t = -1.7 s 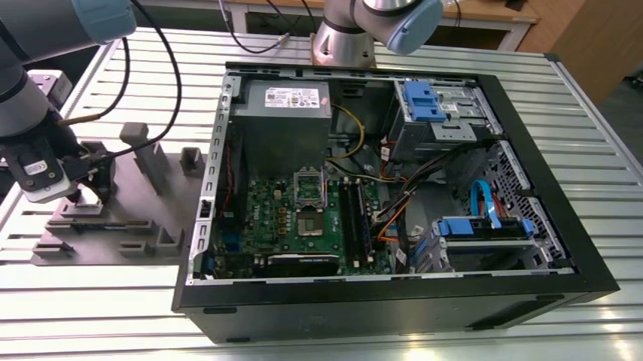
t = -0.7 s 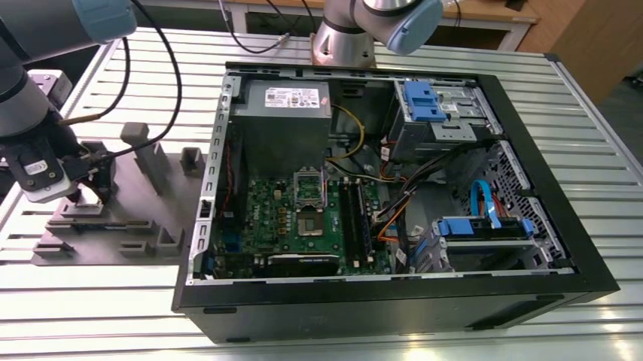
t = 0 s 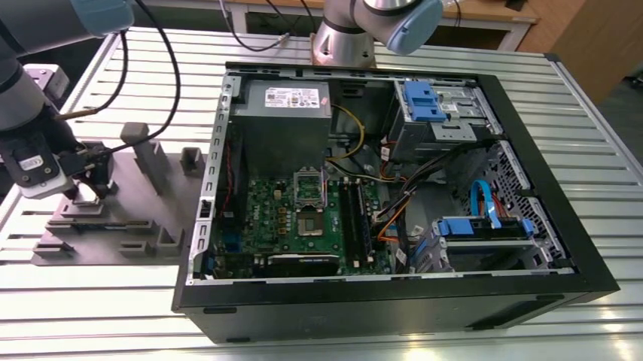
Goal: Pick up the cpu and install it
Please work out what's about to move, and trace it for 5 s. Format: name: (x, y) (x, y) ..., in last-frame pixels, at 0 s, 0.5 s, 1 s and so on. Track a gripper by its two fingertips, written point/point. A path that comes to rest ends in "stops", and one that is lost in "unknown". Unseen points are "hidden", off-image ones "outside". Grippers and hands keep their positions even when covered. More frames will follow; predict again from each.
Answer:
small square CPU chip: (85, 202) (83, 199) (81, 197) (80, 196) (77, 193) (75, 191) stops
gripper: (106, 203)/(80, 204) (104, 200)/(78, 201) (102, 198)/(76, 199) (102, 198)/(75, 199) (100, 196)/(73, 197) (98, 193)/(71, 194) stops

